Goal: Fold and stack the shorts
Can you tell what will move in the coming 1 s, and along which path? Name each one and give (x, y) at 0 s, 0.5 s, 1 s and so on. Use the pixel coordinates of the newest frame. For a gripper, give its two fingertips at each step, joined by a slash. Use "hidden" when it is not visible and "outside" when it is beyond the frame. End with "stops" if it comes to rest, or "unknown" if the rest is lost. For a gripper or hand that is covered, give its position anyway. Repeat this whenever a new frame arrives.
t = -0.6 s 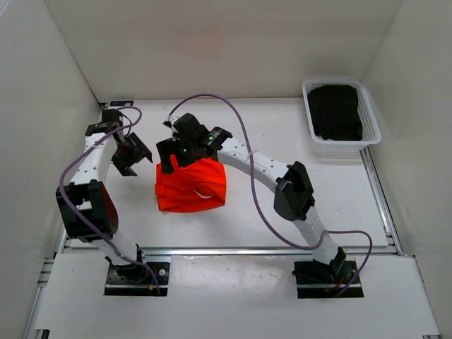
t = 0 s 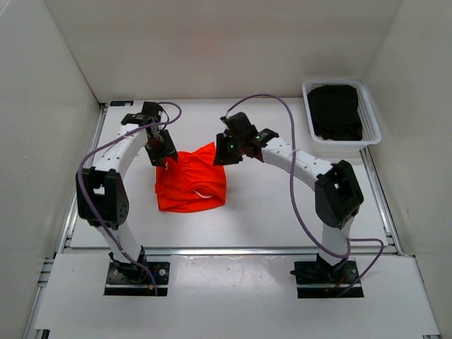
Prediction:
orange shorts: (191, 180) (193, 179) (203, 173)
robot's left gripper: (165, 166)/(176, 161) (163, 174)/(172, 170) (174, 161)/(186, 156)
robot's right gripper: (214, 164)/(219, 164) (215, 187)/(215, 187) (223, 173)/(236, 175)

